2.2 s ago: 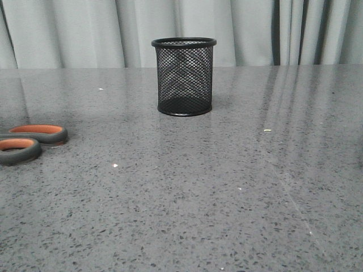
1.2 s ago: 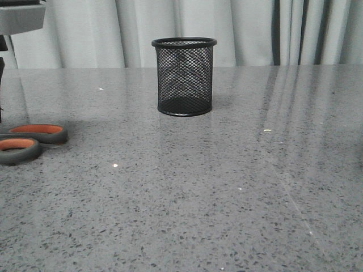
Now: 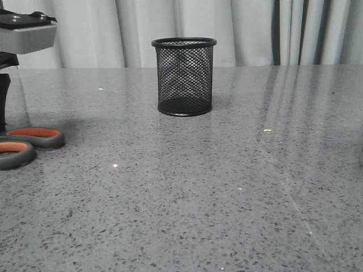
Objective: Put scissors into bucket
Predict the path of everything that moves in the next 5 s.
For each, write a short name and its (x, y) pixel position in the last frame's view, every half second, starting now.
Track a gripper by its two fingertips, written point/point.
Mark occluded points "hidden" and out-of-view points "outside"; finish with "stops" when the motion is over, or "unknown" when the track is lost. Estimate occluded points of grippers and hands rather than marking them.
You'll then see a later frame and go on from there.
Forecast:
grey and orange scissors: (20, 145) (29, 79) (37, 14) (12, 4) hidden hidden hidden hidden hidden hidden (214, 6)
robot's left gripper: outside outside (33, 14)/(25, 21) outside outside outside outside outside outside outside outside

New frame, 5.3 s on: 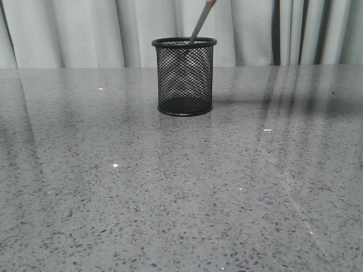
grey and orange scissors: (209, 5) (204, 19) (204, 32) (205, 36) (206, 39) stops

